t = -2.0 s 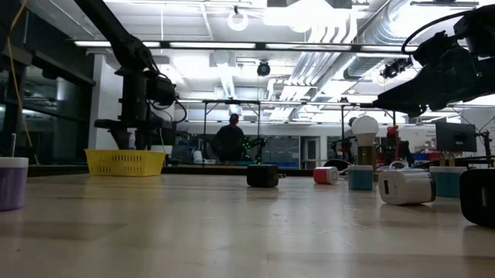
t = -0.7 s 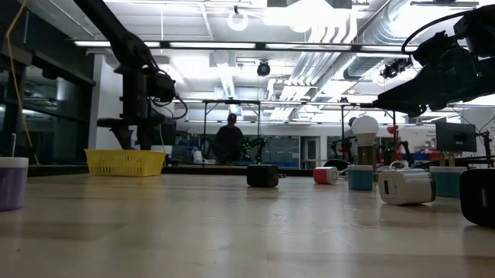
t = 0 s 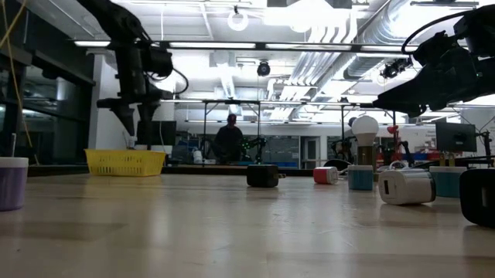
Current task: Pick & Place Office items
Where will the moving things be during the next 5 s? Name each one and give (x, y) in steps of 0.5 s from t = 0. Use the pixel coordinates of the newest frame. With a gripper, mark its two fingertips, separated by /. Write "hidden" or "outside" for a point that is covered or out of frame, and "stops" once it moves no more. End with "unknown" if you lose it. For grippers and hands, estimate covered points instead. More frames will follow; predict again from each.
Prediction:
robot's left gripper: (132, 134)/(145, 133) (144, 127)/(156, 125) (155, 124)/(165, 122) (166, 120)/(174, 116) (176, 111)/(181, 106) (166, 111)/(167, 103) (106, 111)/(103, 99) (69, 81)/(64, 60) (63, 73)/(55, 50) (13, 97)/outside outside

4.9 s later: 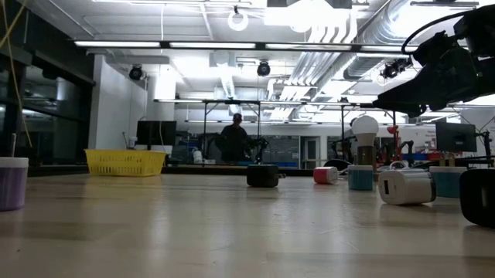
purple and white USB charger: (5, 184) (5, 184) (5, 184) (5, 184) (5, 184) (5, 184) (7, 184) (9, 184) (42, 140) (85, 99) (172, 65)
robot's left gripper: outside outside outside outside outside outside outside outside (9, 169)/outside (90, 103)/(84, 103) (175, 70)/(173, 67)

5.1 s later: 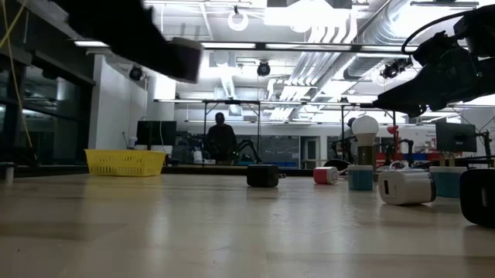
purple and white USB charger: (183, 60) (246, 63) (269, 71) (276, 70) (276, 68) stops
robot's left gripper: (184, 72)/(183, 68) (255, 73)/(256, 69) (274, 83)/(275, 79) (276, 82)/(277, 79) (276, 78)/(277, 74) stops
robot's right gripper: (378, 99)/(373, 104) (378, 99)/(373, 104) (378, 99)/(373, 104) (378, 99)/(373, 104) (376, 92)/(372, 100) (377, 57)/(370, 70) (384, 35)/(374, 50) (383, 28)/(372, 43) (363, 26)/(353, 37) (339, 18)/(332, 29) (304, 34)/(300, 40)

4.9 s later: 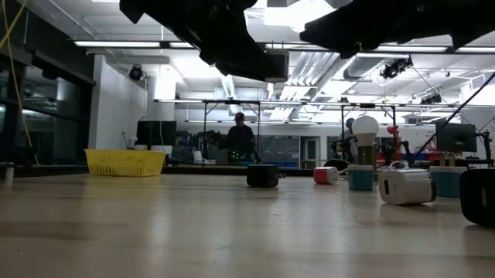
purple and white USB charger: (276, 66) (276, 66) (279, 61) (287, 47) (290, 43) (293, 38) (295, 33) (296, 31) stops
robot's left gripper: (276, 78)/(277, 74) (276, 78)/(277, 73) (279, 73)/(280, 69) (287, 59)/(289, 54) (292, 52)/(294, 46) (295, 46)/(297, 40) (296, 44)/(298, 39) (296, 43)/(299, 37) stops
robot's right gripper: (304, 28)/(300, 35) (303, 43)/(299, 49) (303, 39)/(297, 48) (301, 36)/(296, 45) (300, 28)/(295, 38) (297, 23)/(293, 34) (298, 18)/(292, 29) stops

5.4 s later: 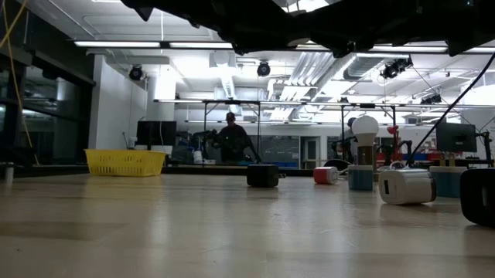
purple and white USB charger: (296, 29) (304, 21) (340, 9) hidden hidden hidden hidden hidden hidden hidden hidden
robot's right gripper: (297, 19)/(293, 26) (304, 12)/(300, 19) outside/(339, 3) outside outside outside outside outside outside outside outside

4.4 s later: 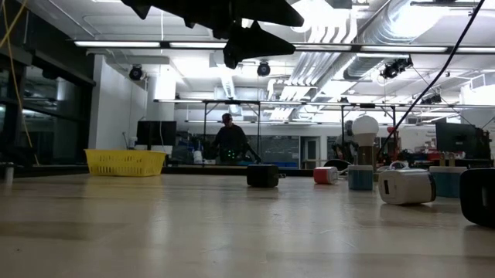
robot's left gripper: (293, 49)/(302, 24) (293, 48)/(302, 22) (294, 46)/(302, 19) (294, 46)/(302, 19) (294, 46)/(302, 19) (294, 46)/(302, 19) (294, 45)/(302, 19) (294, 36)/(301, 6) (286, 48)/(292, 20) stops
robot's right gripper: outside outside outside outside outside outside outside outside (484, 128)/(446, 125) (477, 152)/(444, 147) (475, 166)/(442, 161)

